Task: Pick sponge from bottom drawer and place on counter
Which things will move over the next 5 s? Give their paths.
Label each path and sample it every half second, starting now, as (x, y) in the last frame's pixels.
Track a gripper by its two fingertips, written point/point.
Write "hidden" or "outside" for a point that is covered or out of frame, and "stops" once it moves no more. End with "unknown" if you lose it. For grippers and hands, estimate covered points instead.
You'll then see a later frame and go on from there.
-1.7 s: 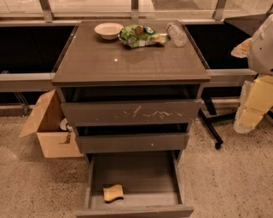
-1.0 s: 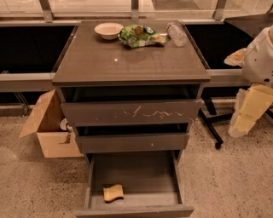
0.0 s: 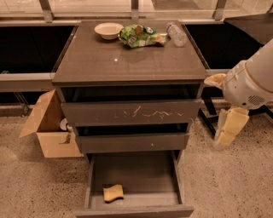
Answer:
robot gripper: (205, 82)/(217, 148) (191, 96)/(205, 158) (182, 106)/(197, 164) (176, 114)/(191, 167) (171, 120)/(184, 171) (163, 127)/(174, 176) (158, 132)/(168, 179) (152, 138)/(162, 182) (143, 148)/(151, 189) (136, 155)/(142, 193) (134, 157)/(136, 194)

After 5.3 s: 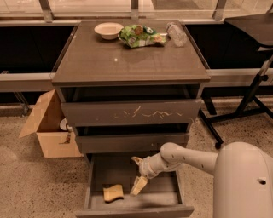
yellow sponge: (113, 193) (113, 193) (113, 193) (113, 193) (113, 193) (113, 193) (113, 193) (113, 193) (112, 192) (112, 187) (114, 187)
robot gripper: (132, 158)/(132, 195) (126, 161)/(126, 197) (121, 164)/(122, 199) (115, 167)/(118, 201) (112, 169)/(116, 202) (111, 170)/(116, 203) (111, 171)/(116, 204) (111, 173)/(115, 204) (110, 177)/(113, 201) (110, 179)/(111, 195) (111, 180)/(113, 195)

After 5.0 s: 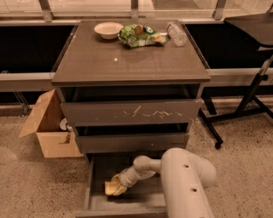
yellow sponge: (114, 187) (116, 186) (116, 187) (114, 188) (110, 188) (107, 187) (107, 187) (109, 186) (113, 183) (114, 181) (122, 166)
robot gripper: (111, 180)/(113, 195) (113, 179)/(114, 194) (112, 180)/(115, 195) (110, 180)/(113, 196) (105, 179)/(110, 196) (102, 179)/(108, 196) (102, 178)/(109, 196) (104, 176)/(112, 195) (106, 172)/(116, 193) (107, 170)/(117, 192) (116, 155)/(125, 178)

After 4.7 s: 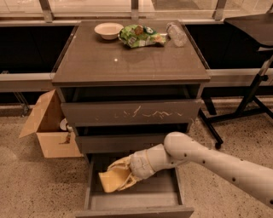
yellow sponge: (115, 179) (126, 159) (135, 138) (137, 125) (144, 102) (150, 86) (152, 74) (153, 62) (153, 45) (142, 45) (131, 45)
robot gripper: (108, 169)/(118, 190) (119, 148)/(128, 171) (128, 125)/(136, 151) (130, 112)/(138, 138) (138, 89)/(145, 116) (144, 73)/(150, 100) (146, 62)/(151, 89) (147, 49)/(151, 77) (148, 33)/(152, 60) (137, 33)/(141, 59) (126, 33)/(130, 59)

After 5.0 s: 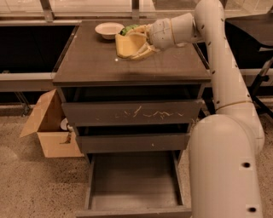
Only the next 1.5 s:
yellow sponge: (131, 45) (125, 48) (118, 51) (114, 53)
robot gripper: (126, 33)/(130, 59) (120, 34)/(125, 61) (114, 34)/(120, 62) (110, 34)/(116, 63)

